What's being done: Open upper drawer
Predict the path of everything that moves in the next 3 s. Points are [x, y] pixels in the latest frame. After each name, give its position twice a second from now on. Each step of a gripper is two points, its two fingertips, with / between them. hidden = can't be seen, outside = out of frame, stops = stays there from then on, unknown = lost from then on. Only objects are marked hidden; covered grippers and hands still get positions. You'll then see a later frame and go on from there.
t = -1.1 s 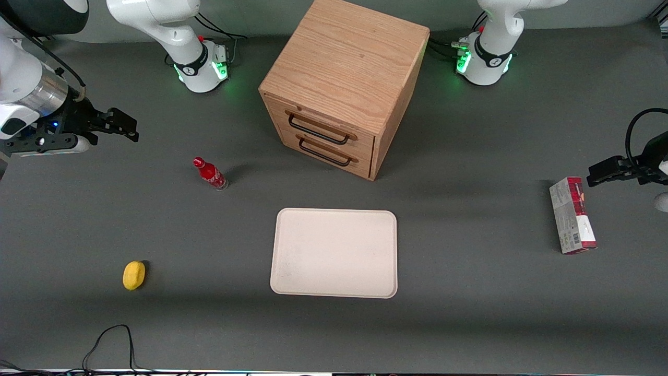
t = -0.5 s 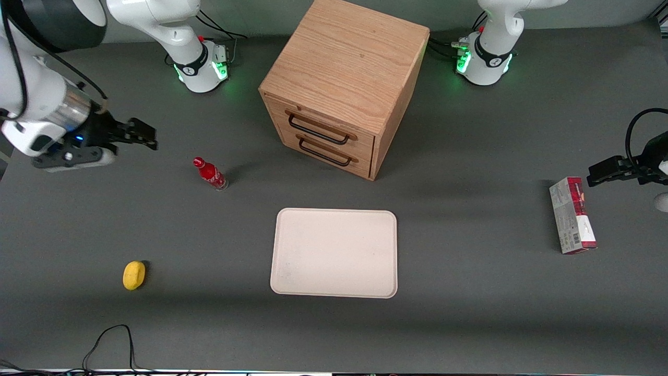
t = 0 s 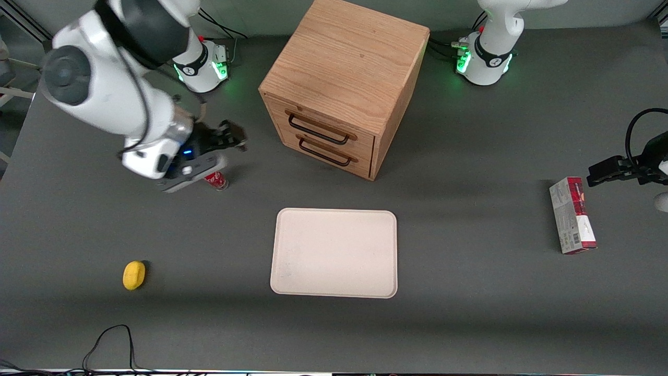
wooden upper drawer with black handle: [336, 92] [336, 92] [336, 92] [336, 92] [330, 105] [312, 142] [302, 164]
gripper: [208, 165]/[242, 148] [283, 140]/[306, 111] [302, 158]/[317, 127] [309, 163]/[323, 134] [305, 174]/[318, 145] [273, 226]/[288, 195] [254, 242]/[273, 211]

